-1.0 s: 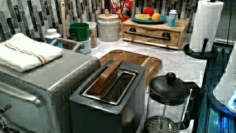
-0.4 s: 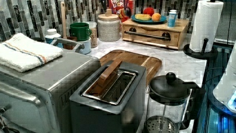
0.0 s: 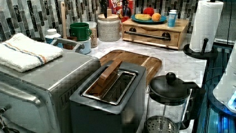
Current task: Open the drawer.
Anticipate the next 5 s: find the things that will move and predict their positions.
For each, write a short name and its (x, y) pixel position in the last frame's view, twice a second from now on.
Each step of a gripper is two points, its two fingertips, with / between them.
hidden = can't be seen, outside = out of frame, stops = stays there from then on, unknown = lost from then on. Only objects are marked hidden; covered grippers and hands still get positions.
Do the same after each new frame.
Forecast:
robot gripper: (106, 18)/(124, 16) (121, 28)/(133, 24) (134, 31)/(141, 25) (138, 28)/(144, 22) (137, 27)/(143, 21) (139, 37)/(145, 30) (143, 40)/(148, 33) (143, 41)/(149, 34) (141, 46)/(148, 39) (141, 46)/(148, 40) (133, 49)/(141, 43)

